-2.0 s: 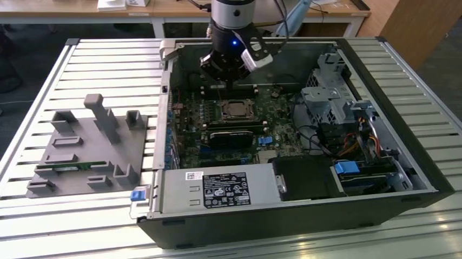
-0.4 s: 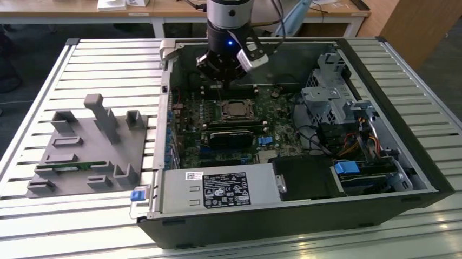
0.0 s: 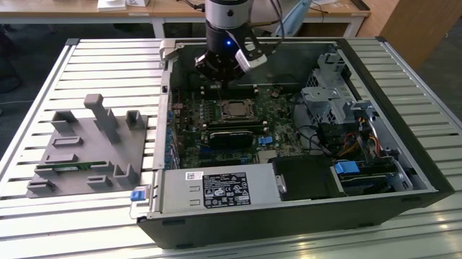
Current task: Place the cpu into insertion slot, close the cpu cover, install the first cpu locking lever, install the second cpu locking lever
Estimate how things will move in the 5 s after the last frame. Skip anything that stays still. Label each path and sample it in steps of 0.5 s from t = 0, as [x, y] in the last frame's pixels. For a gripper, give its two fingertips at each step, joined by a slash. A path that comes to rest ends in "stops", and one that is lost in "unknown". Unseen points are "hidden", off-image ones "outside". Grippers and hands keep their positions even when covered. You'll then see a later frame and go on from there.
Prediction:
metal cpu locking lever: [219, 93] [219, 93] [219, 93] [219, 93] [219, 93] [219, 93] [219, 93] [222, 92] [225, 92] [229, 93] [230, 93]
gripper: [224, 96]/[223, 96] [222, 96]/[221, 96] [218, 96]/[217, 96] [215, 95]/[214, 95] [213, 94]/[212, 94] [212, 92]/[211, 92] [213, 91]/[212, 91] [218, 91]/[217, 91] [223, 91]/[222, 91] stops

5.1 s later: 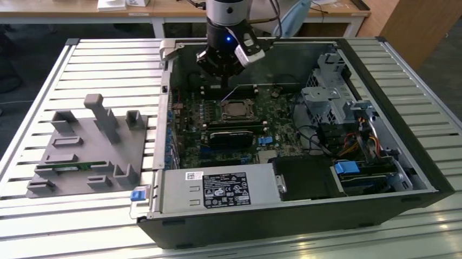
gripper: [224, 91]/[223, 91] [225, 91]/[224, 91] [227, 91]/[226, 91] [229, 92]/[228, 92] [230, 91]/[229, 91] [232, 91]/[231, 91] [232, 92]/[231, 92] [233, 93]/[232, 93] [234, 93]/[233, 93] [235, 94]/[234, 94] [237, 96]/[237, 96]

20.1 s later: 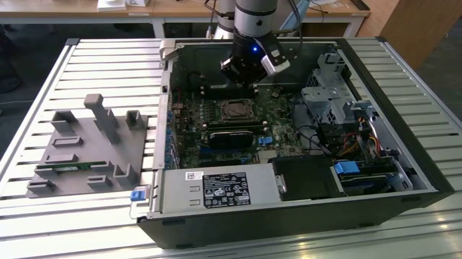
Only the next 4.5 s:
gripper: [243, 97]/[243, 97] [243, 97]/[243, 97] [244, 99]/[243, 99] [244, 100]/[243, 100] [245, 102]/[244, 102] [245, 104]/[244, 104] [246, 109]/[245, 109] [246, 110]/[245, 110] [246, 112]/[245, 112] [247, 115]/[246, 116]

